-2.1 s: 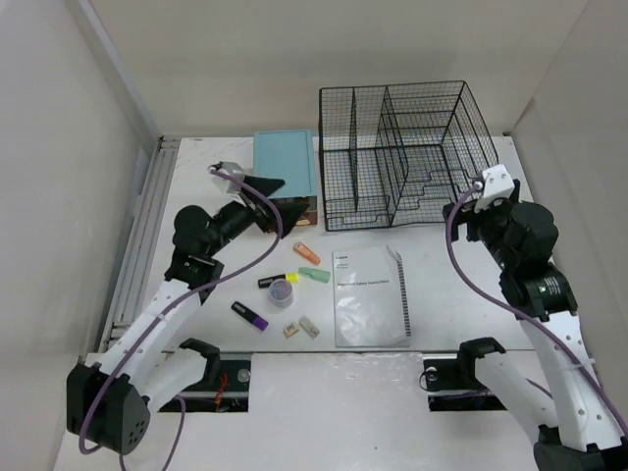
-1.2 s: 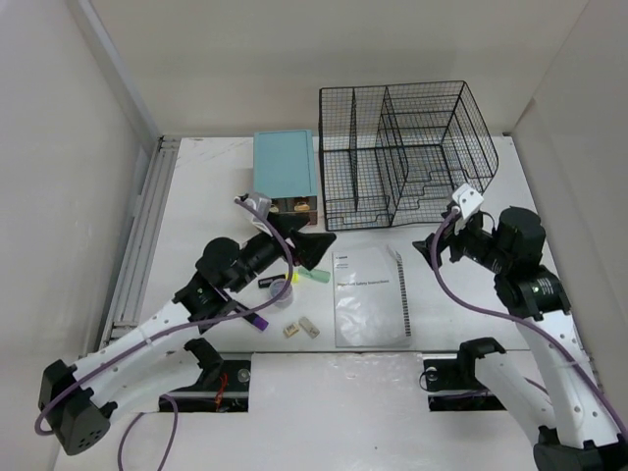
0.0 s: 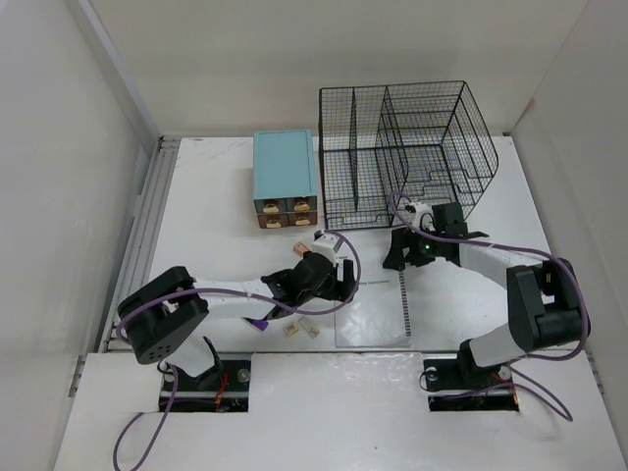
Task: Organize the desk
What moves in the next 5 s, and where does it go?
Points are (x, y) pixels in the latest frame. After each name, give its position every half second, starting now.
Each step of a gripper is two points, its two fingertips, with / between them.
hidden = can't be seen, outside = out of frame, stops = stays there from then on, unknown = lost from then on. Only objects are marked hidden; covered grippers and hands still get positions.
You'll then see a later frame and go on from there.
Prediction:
white instruction booklet: (371, 297) (371, 297) (371, 298) (373, 294) (374, 250) (364, 184) (363, 136) (381, 103) (410, 81) (393, 102) (378, 128)
robot's left gripper: (332, 279)/(357, 285) (339, 290)/(358, 295) (345, 294)/(364, 299) (349, 291)/(375, 298) (326, 270)/(356, 281) (311, 274)/(341, 286) (308, 279)/(337, 290) (307, 280)/(337, 291) (307, 279)/(336, 289) (304, 280)/(333, 291) (299, 283)/(328, 292)
robot's right gripper: (383, 265)/(403, 260) (378, 266)/(397, 261) (380, 269)/(389, 267) (384, 268)/(384, 268) (386, 231)/(386, 231) (380, 161)/(380, 161) (378, 115)/(378, 115) (374, 89)/(374, 89) (401, 82)/(401, 82) (385, 98)/(385, 98) (372, 118)/(372, 118)

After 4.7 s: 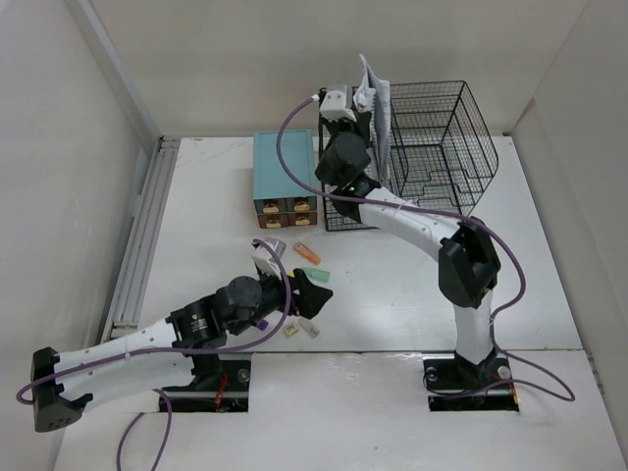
white instruction booklet: (376, 118) (379, 135) (381, 149) (380, 154) stops
small translucent drawer with gold handle: (270, 205) (270, 205) (270, 205) (270, 205) (270, 205) (270, 205) (270, 209) (271, 217) (271, 223) stops
robot's left gripper: (302, 281)/(331, 291) (299, 283)/(328, 292) (302, 282)/(332, 291) (297, 266)/(312, 265) (262, 235)/(285, 223) (260, 217)/(277, 204) (273, 211)/(281, 205) (272, 233)/(279, 227) (258, 247)/(280, 232) (231, 235)/(235, 233) (226, 247)/(235, 240)
robot's right gripper: (369, 110)/(369, 110) (379, 121)/(379, 121) (370, 136)/(374, 136) (360, 136)/(393, 129) (346, 183)/(355, 170) (341, 203)/(346, 195) (340, 205)/(344, 196) (331, 218)/(334, 211) (320, 251)/(323, 231) (297, 299)/(291, 267) (287, 295)/(281, 265)

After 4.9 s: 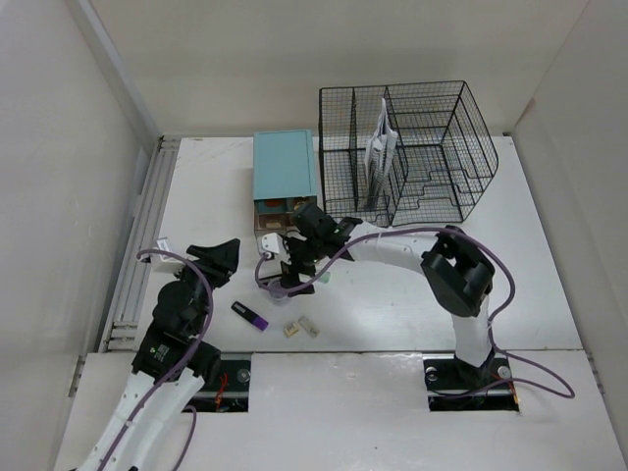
round clear tub of paper clips: (281, 292) (280, 291) (279, 289) hidden hidden hidden hidden hidden (272, 220) stops
robot's left gripper: (226, 247)/(235, 240) (221, 249)/(230, 241) (217, 252)/(226, 244) (215, 255)/(224, 246) (216, 255)/(224, 246) (216, 254)/(225, 246) (217, 254)/(226, 245) (217, 253)/(226, 245) (219, 252)/(225, 247) (224, 248)/(225, 246) (228, 248)/(229, 246)
robot's right gripper: (288, 295)/(282, 265) (281, 307)/(274, 278) (277, 302)/(274, 282) (268, 278)/(265, 255) (248, 224)/(254, 201) (262, 206)/(273, 186) (266, 218)/(276, 199) (265, 227)/(277, 201) (269, 215)/(269, 215) (282, 251)/(282, 251) (269, 249)/(269, 249)

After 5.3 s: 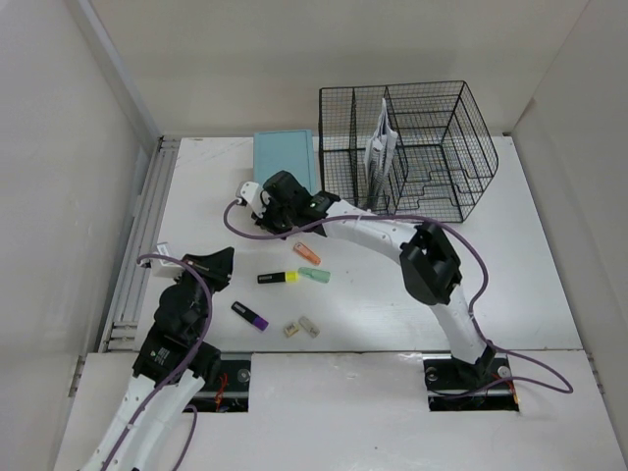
small translucent drawer with gold handle: hidden hidden hidden (301, 203) (301, 203) (301, 203) (302, 210) (302, 216) stops
robot's left gripper: (229, 248)/(230, 247) (233, 251)/(234, 250) (275, 249)/(277, 248) (295, 231)/(306, 223) (302, 214)/(311, 206) (298, 207)/(307, 201) (300, 210)/(308, 204) (295, 237)/(311, 227) (291, 236)/(292, 235) (216, 241)/(217, 240) (208, 255)/(219, 243)
robot's right gripper: (269, 229)/(269, 229) (278, 219)/(278, 219) (300, 174)/(312, 156) (316, 173)/(334, 147) (319, 175)/(337, 150) (319, 177)/(336, 152) (318, 178)/(335, 153) (317, 182)/(333, 156) (329, 198)/(329, 194) (293, 283)/(290, 274) (268, 274)/(267, 260)

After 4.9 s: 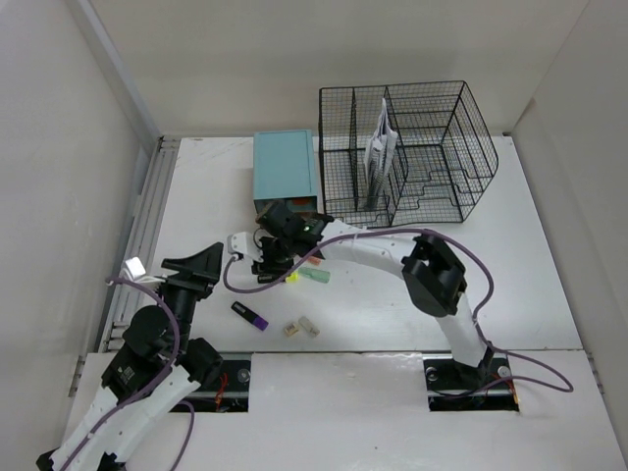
black highlighter with yellow cap: (278, 278) (278, 278) (278, 278) (278, 278) (280, 279) (275, 249) (280, 207) (291, 207) (297, 208) (300, 212) (298, 215)
robot's left gripper: (208, 255)/(219, 243) (206, 257)/(217, 245) (202, 257)/(212, 244) (198, 257)/(208, 244) (196, 258)/(206, 245) (190, 256)/(201, 244) (191, 256)/(202, 243) (196, 256)/(207, 244) (197, 256)/(208, 243) (201, 256)/(213, 243) (204, 257)/(215, 244)
robot's right gripper: (270, 275)/(269, 261) (265, 282)/(264, 268) (264, 287)/(263, 272) (270, 290)/(268, 276) (272, 287)/(271, 280) (252, 253)/(251, 245) (273, 210)/(273, 202) (277, 212)/(276, 205) (287, 207)/(286, 200) (297, 219)/(293, 207) (295, 203)/(295, 203)

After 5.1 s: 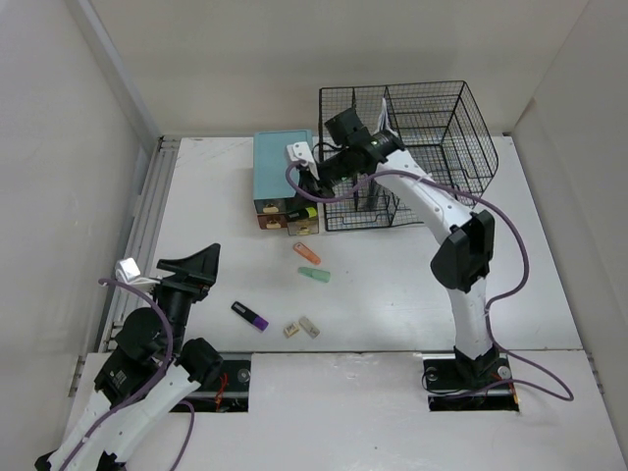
robot's left gripper: (204, 257)/(216, 244) (205, 259)/(217, 245) (205, 260)/(217, 246) (205, 261)/(217, 247) (204, 261)/(218, 247) (211, 251)/(212, 250) (199, 251)/(200, 251) stops
robot's right gripper: (292, 206)/(292, 206) (273, 218)/(273, 218) (275, 212)/(275, 212) (281, 218)/(281, 218) (276, 235)/(274, 229) (275, 306)/(275, 287) (253, 319)/(259, 300) (226, 302)/(237, 285) (233, 306)/(244, 290) (237, 314)/(247, 298) (238, 316)/(246, 301)

